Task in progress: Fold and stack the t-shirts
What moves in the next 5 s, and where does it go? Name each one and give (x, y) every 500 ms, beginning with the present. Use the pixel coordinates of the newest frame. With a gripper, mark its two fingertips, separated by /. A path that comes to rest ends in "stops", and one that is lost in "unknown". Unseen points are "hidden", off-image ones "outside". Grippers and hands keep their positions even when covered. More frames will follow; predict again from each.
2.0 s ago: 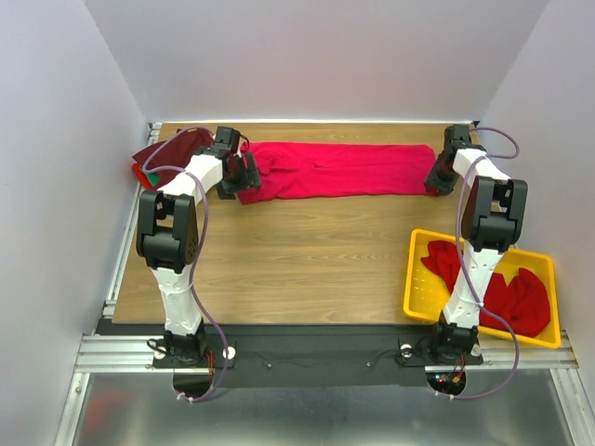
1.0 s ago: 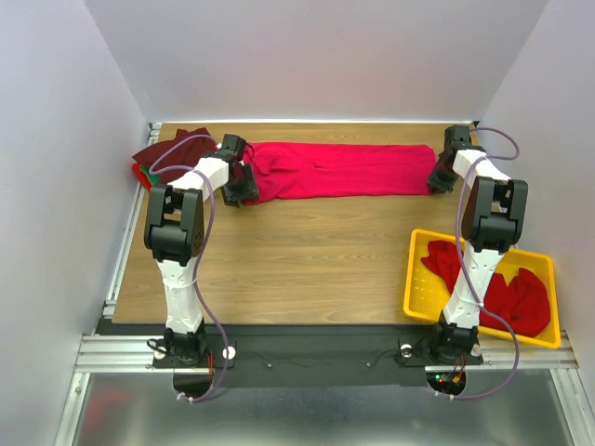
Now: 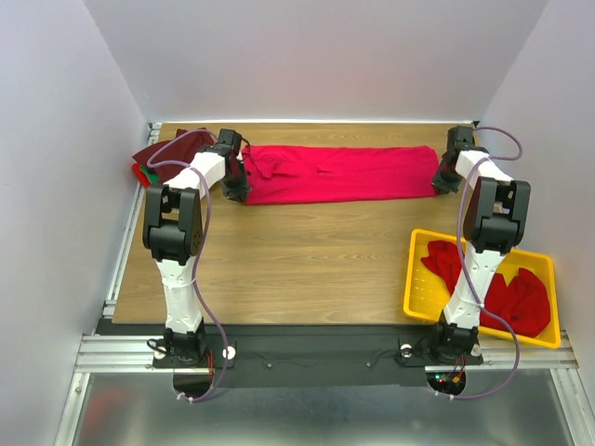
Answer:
robot's left gripper: (242, 201)/(245, 201) (233, 194)/(252, 190) (266, 166)/(284, 161) (261, 176)/(280, 173) (256, 171)/(274, 169) (248, 160)/(267, 158) (236, 150)/(256, 146) (255, 174)/(277, 172) (257, 166)/(272, 164) (262, 166)/(275, 165) (267, 173)/(269, 173)
robot's right gripper: (440, 193)/(440, 193) (437, 182)/(454, 189) (425, 165)/(442, 173) (417, 170)/(433, 178) (416, 174)/(432, 181) (414, 183)/(430, 190) (414, 185)/(430, 192) stops

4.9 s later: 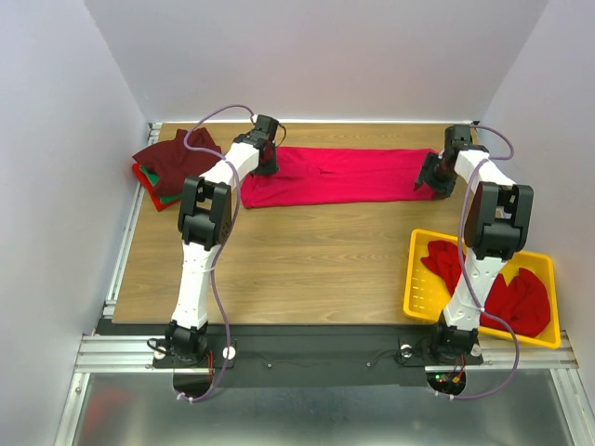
bright pink t-shirt: (339, 176) (339, 176) (338, 174) (338, 174) (337, 175) (333, 178) (328, 181) (326, 183) (327, 187) (326, 196) (326, 198)
robot's left gripper: (266, 173)/(271, 173) (268, 155)/(270, 155) (247, 154)/(274, 150) (258, 179)/(284, 171) (264, 177)/(289, 167) (248, 165)/(272, 155) (244, 164)/(268, 153) (250, 182)/(275, 172) (254, 172)/(278, 161) (256, 165)/(280, 156) (264, 162)/(289, 156)
robot's right gripper: (414, 189)/(430, 196) (414, 189)/(430, 196) (417, 173)/(434, 181) (416, 168)/(431, 175) (406, 192)/(422, 198) (378, 219)/(395, 222) (371, 196)/(390, 198) (385, 194)/(404, 197) (381, 225)/(399, 228) (356, 250)/(373, 252) (345, 265)/(362, 264)

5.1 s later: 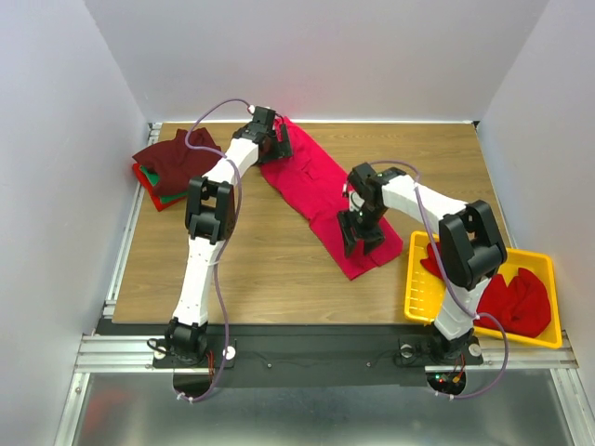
robot's left gripper: (265, 162)/(290, 155) (264, 159)/(289, 153) (277, 163)/(303, 156) (275, 178)/(300, 171) (275, 175)/(300, 167) (274, 179)/(299, 171) (271, 177)/(297, 170) (271, 176)/(296, 169) (269, 175)/(294, 166) (269, 175)/(293, 166) (269, 165)/(293, 155)
robot's right gripper: (344, 257)/(362, 256) (353, 236)/(372, 234) (342, 241)/(356, 239) (340, 253)/(353, 251) (348, 261)/(351, 261) (357, 258)/(362, 257) (381, 250)/(390, 249) (375, 232)/(389, 231) (367, 255)/(378, 254) (370, 252)/(381, 251) (372, 247)/(383, 246)

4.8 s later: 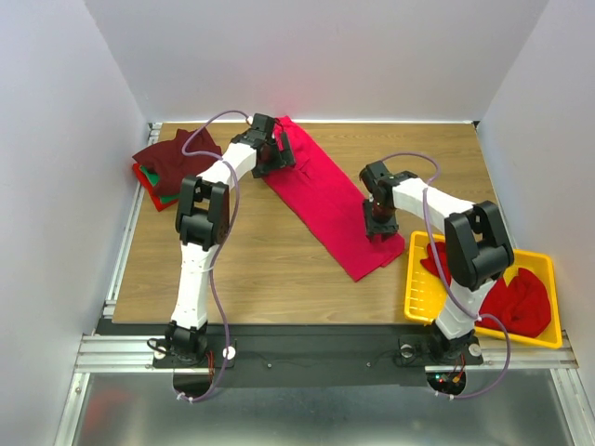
bright pink t-shirt: (328, 199) (324, 203) (313, 217) (301, 217) stops
robot's left gripper: (268, 174)/(293, 165) (269, 161)/(293, 151) (265, 169)/(290, 160) (268, 163)/(293, 155) (275, 149)/(299, 142) (244, 162)/(273, 152) (232, 246)/(261, 235) (229, 259)/(258, 248) (234, 264)/(264, 254) (248, 277)/(271, 272) (254, 299)/(275, 295)
robot's right gripper: (371, 241)/(382, 240) (366, 256)/(376, 256) (341, 285)/(351, 284) (306, 293)/(315, 291) (294, 278)/(312, 275) (331, 294)/(351, 291) (333, 288)/(352, 286) (321, 294)/(337, 292) (324, 303)/(328, 303) (327, 303)/(327, 303) (328, 299)/(328, 299)

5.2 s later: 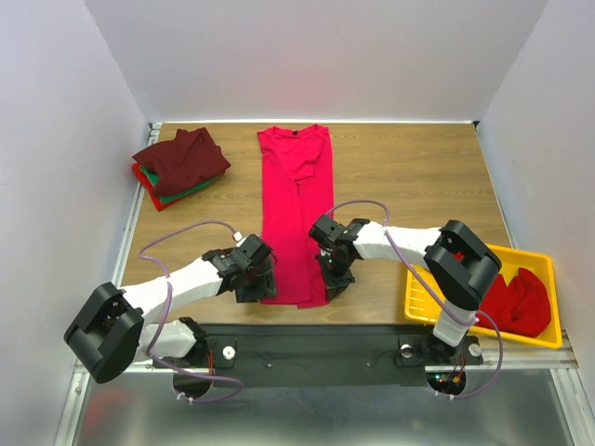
bright pink t-shirt: (297, 216) (297, 216) (296, 217) (296, 209) (296, 199) (296, 194) (297, 191) stops
robot's left gripper: (257, 299)/(277, 295) (272, 299)/(272, 299) (272, 304)/(272, 304) (281, 272)/(281, 272) (276, 234)/(276, 234) (269, 209)/(269, 209) (269, 203)/(269, 203) (240, 179)/(270, 171) (270, 215)/(299, 213) (291, 225)/(318, 228) (294, 231)/(321, 238)
robot's right gripper: (329, 299)/(329, 299) (331, 299)/(331, 299) (334, 295)/(334, 295) (321, 264)/(321, 264) (325, 230)/(325, 230) (325, 212)/(325, 212) (326, 205)/(326, 205) (318, 173)/(337, 174) (309, 201)/(326, 203) (300, 218)/(317, 219) (298, 211)/(314, 212)

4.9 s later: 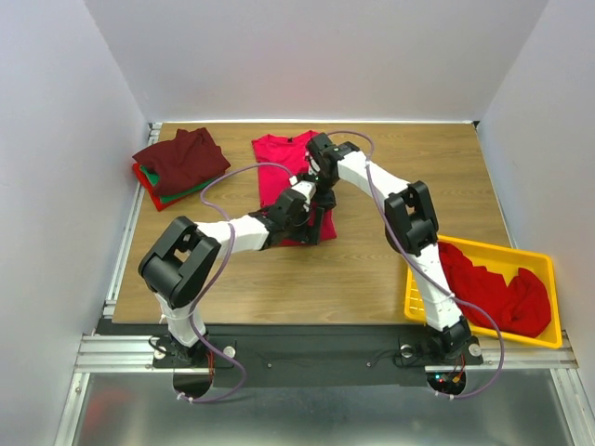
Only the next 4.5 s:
bright pink t-shirt: (295, 189) (289, 191) (289, 195) (290, 199) (290, 203) stops
robot's left gripper: (294, 231)/(320, 237) (296, 236)/(323, 244) (290, 245)/(317, 252) (276, 227)/(305, 228) (271, 228)/(299, 227) (266, 211)/(294, 209) (254, 193)/(282, 189) (247, 236)/(276, 231) (251, 258)/(278, 251) (254, 261)/(280, 255)
robot's right gripper: (298, 215)/(314, 215) (301, 190)/(318, 192) (316, 177)/(333, 180) (310, 227)/(326, 228) (304, 248)/(318, 248) (306, 251)/(320, 251) (307, 249)/(323, 249) (320, 240)/(338, 241) (329, 246)/(342, 247) (331, 250)/(340, 251)

